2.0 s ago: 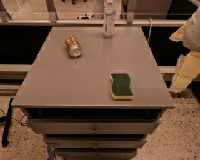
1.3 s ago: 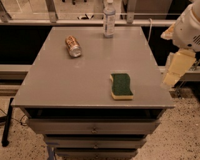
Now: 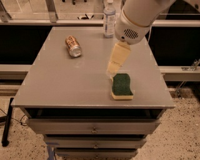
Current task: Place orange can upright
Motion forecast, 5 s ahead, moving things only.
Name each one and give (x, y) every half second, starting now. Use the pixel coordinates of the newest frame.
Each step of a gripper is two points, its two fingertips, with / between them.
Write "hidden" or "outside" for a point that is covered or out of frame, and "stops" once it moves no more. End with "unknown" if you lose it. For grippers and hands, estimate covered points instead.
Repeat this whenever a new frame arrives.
robot gripper: (110, 74)/(117, 31) (94, 68)/(105, 32) (78, 61)/(94, 33) (64, 54)/(87, 34) (57, 48)/(87, 33) (56, 46)/(86, 34) (55, 45)/(86, 33) (56, 48)/(85, 36) (59, 49)/(82, 39) (62, 50)/(79, 42) (63, 48)/(77, 40)

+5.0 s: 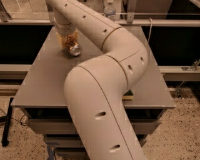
orange can: (72, 45) (71, 40) (68, 39) (75, 40) (81, 42) (88, 44) (97, 47) (100, 51) (103, 52) stops
robot gripper: (63, 48)/(77, 40) (60, 42)/(74, 33) (56, 39)/(68, 31) (63, 39)/(74, 30) (70, 39)/(79, 30) (78, 41)/(85, 31) (88, 47)/(94, 34) (92, 50)/(99, 37) (95, 51)/(102, 39) (98, 53)/(106, 39) (101, 58)/(110, 39)

